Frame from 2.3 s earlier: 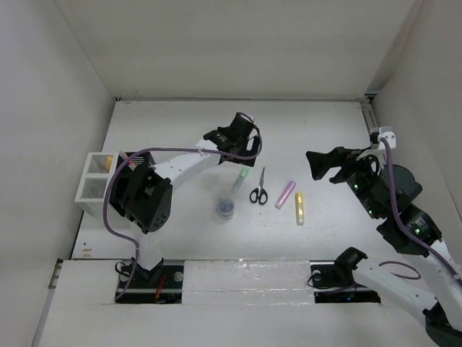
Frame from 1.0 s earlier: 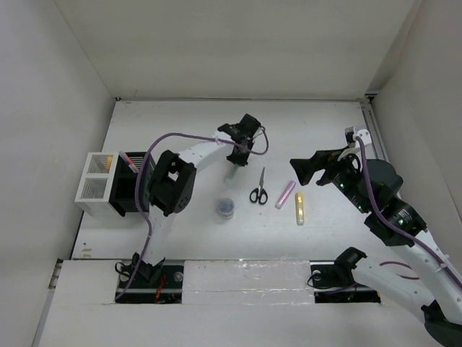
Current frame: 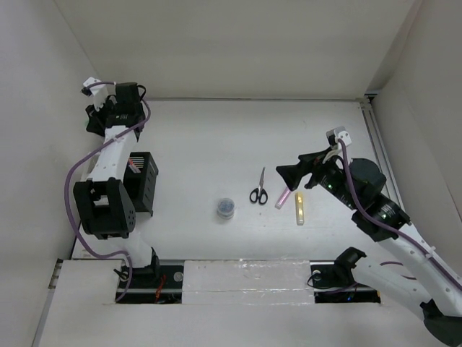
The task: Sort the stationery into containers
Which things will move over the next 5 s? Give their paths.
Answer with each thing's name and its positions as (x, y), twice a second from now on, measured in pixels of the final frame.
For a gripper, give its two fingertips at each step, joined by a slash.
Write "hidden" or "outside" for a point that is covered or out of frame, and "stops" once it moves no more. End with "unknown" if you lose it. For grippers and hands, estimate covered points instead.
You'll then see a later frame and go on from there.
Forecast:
green highlighter: (94, 124) (89, 137) (86, 146) (94, 160) (98, 171) stops
purple highlighter: (285, 194) (285, 194) (285, 194) (285, 194) (285, 194) (285, 194) (285, 194) (285, 194) (285, 194) hidden (284, 184)
robot's left gripper: (89, 127)/(92, 124) (81, 138)/(83, 135) (80, 146)/(82, 143) (87, 159)/(90, 154) (90, 145)/(105, 125) (221, 127)/(250, 131) (273, 174)/(295, 188) (273, 182)/(293, 196) (278, 185)/(294, 196) (284, 186)/(290, 190) (281, 182)/(284, 184)
robot's right gripper: (277, 166)/(298, 156) (272, 168)/(293, 157) (273, 169)/(293, 158) (273, 169)/(293, 158) (273, 170)/(293, 159) (321, 149)/(347, 148) (341, 151)/(368, 154) (331, 153)/(358, 155) (326, 153)/(353, 154) stops

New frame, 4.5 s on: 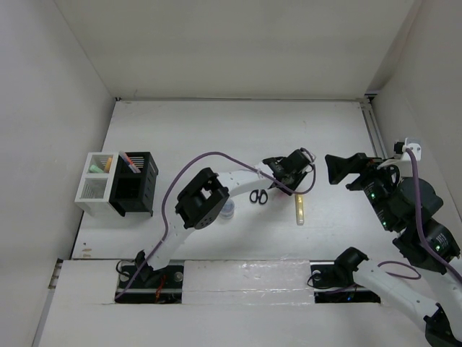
purple highlighter: hidden (284, 184) hidden (76, 131) (78, 146) (82, 157) (91, 161) (99, 163) stops
robot's left gripper: (284, 186)/(290, 190) (279, 180)/(283, 182) (188, 78)/(192, 77) (77, 136)/(80, 132) (78, 151)/(80, 147) (83, 160)/(84, 156) (84, 171)/(93, 150) (92, 128)/(113, 104) (174, 110)/(205, 103) (189, 132)/(218, 129) (189, 130)/(218, 127)
robot's right gripper: (327, 153)/(354, 154) (325, 153)/(352, 153) (311, 155)/(337, 154) (284, 159)/(307, 153) (275, 162)/(297, 154) (276, 163)/(298, 155) (276, 163)/(298, 155) (280, 158)/(304, 154) (291, 190)/(317, 195) (290, 207)/(314, 211) (289, 216)/(311, 219)

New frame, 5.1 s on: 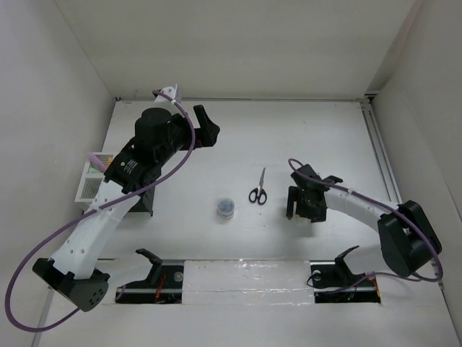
yellow highlighter: (299, 208) (293, 186) (287, 163) (271, 157) (251, 155) (230, 143) (216, 131) hidden hidden hidden hidden
robot's left gripper: (190, 129)/(218, 127) (188, 129)/(217, 127) (212, 129)/(235, 131) (238, 127)/(254, 132) (240, 133)/(254, 136) (242, 135)/(245, 135) (171, 98)/(176, 96) (75, 131)/(79, 128) (77, 149)/(81, 146) (78, 151)/(81, 148) (76, 162)/(91, 143)
robot's right gripper: (290, 218)/(312, 221) (297, 218)/(303, 218) (288, 181)/(293, 181) (265, 170)/(269, 167) (248, 167)/(252, 164) (238, 166)/(242, 163) (242, 169)/(261, 157) (241, 175)/(259, 162) (237, 184)/(254, 169) stops

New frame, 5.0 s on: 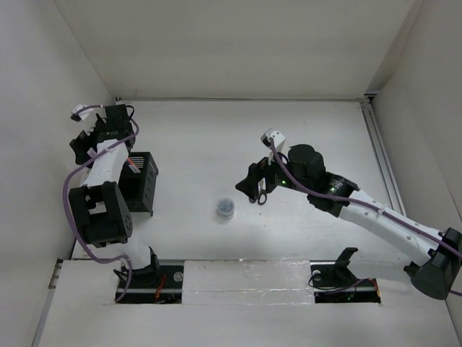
robot's left gripper: (76, 161)/(92, 142) (78, 136)/(100, 111) (168, 136)/(198, 130) (218, 186)/(244, 189) (216, 201)/(242, 202) (214, 207)/(235, 208) (215, 206)/(229, 207) (154, 140)/(167, 131) (84, 167)/(93, 152) (92, 186)/(100, 172) (84, 193)/(90, 179)
robot's right gripper: (236, 185)/(252, 171) (238, 181)/(257, 167) (272, 165)/(298, 160) (283, 161)/(310, 159) (279, 168)/(306, 164) (278, 168)/(304, 163) (277, 168)/(303, 163) (273, 169)/(297, 163) (269, 174)/(292, 165) (266, 176)/(289, 166) (264, 179)/(286, 169)

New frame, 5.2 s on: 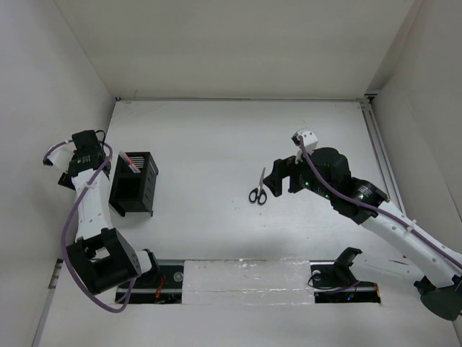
black-handled scissors: (259, 188) (259, 188) (259, 188) (259, 188) (259, 188) (259, 188) (259, 188) (260, 187) (258, 176) (253, 168) (245, 171)
robot's left gripper: (85, 190)/(92, 176) (89, 189)/(96, 175) (92, 190)/(99, 176) (86, 193)/(99, 166) (107, 160)/(125, 137) (190, 150)/(216, 141) (177, 147)/(205, 139) (182, 152)/(211, 148) (192, 151)/(218, 146) (228, 154)/(247, 152) (236, 151)/(252, 150)
robot's right gripper: (264, 179)/(286, 169) (263, 179)/(286, 169) (263, 179)/(285, 169) (262, 179)/(285, 170) (269, 185)/(294, 182) (266, 198)/(287, 197) (263, 194)/(281, 195) (264, 193)/(274, 194) (267, 194)/(267, 194) (262, 172)/(262, 172) (253, 177)/(253, 177)

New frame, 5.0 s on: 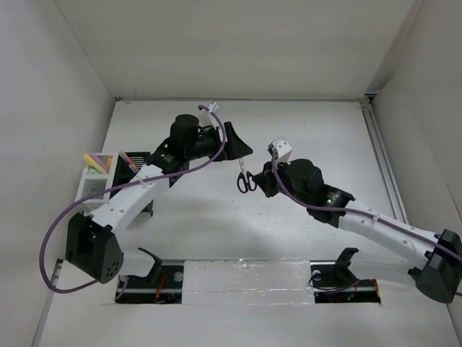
black-handled scissors: (245, 171) (222, 166) (156, 153) (124, 178) hidden hidden hidden (124, 187) stops
robot's left gripper: (236, 151)/(252, 150) (244, 153)/(245, 153) (159, 128)/(160, 127) (102, 165)/(103, 164) (105, 166)/(106, 165) (103, 167)/(104, 166) (96, 176)/(116, 154) (100, 153)/(129, 133) (94, 191)/(126, 180) (84, 211)/(112, 194) (82, 213)/(108, 195)
robot's right gripper: (253, 177)/(253, 177) (244, 180)/(261, 168) (253, 170)/(276, 159) (253, 177)/(274, 163) (251, 183)/(271, 168) (249, 186)/(268, 170) (248, 187)/(266, 171) (262, 163)/(288, 152) (323, 164)/(353, 159) (336, 177)/(365, 171) (343, 178)/(371, 172)

